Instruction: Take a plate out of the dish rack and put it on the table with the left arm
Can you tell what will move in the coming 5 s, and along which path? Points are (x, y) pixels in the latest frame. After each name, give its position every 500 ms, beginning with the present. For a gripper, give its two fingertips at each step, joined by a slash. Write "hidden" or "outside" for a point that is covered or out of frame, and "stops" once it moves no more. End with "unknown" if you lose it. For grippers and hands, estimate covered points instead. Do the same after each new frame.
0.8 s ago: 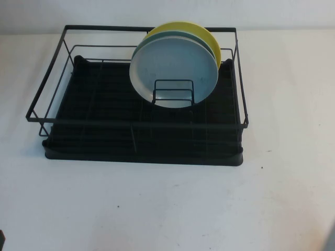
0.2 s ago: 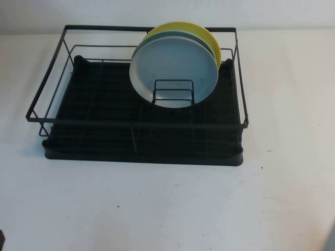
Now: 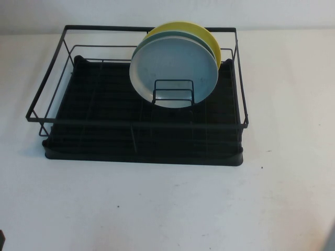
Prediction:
grey plate: (174, 72) (174, 72) (174, 72) (174, 72) (174, 72) (174, 72) (175, 72) (178, 71) (189, 56) (187, 15) (131, 53)
robot's left gripper: outside outside outside (15, 90)/(15, 90) (112, 34)/(112, 34) (156, 31)/(166, 49) (157, 33)/(165, 47) (157, 39)/(161, 45) (161, 32)/(161, 33) outside (72, 4)/(72, 4)

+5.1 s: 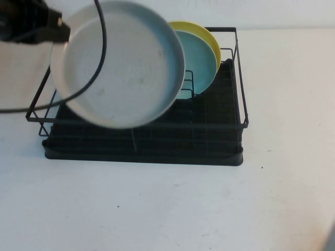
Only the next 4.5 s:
grey plate: (118, 64) (123, 138) (129, 211) (138, 225) (141, 230) stops
robot's left gripper: (67, 35)/(67, 35) (78, 193)/(78, 193) (79, 203)/(79, 202) (88, 210)/(104, 211) (61, 160)/(66, 162) (58, 207)/(58, 208) (2, 200)/(2, 201) outside (11, 239)/(11, 239) unknown

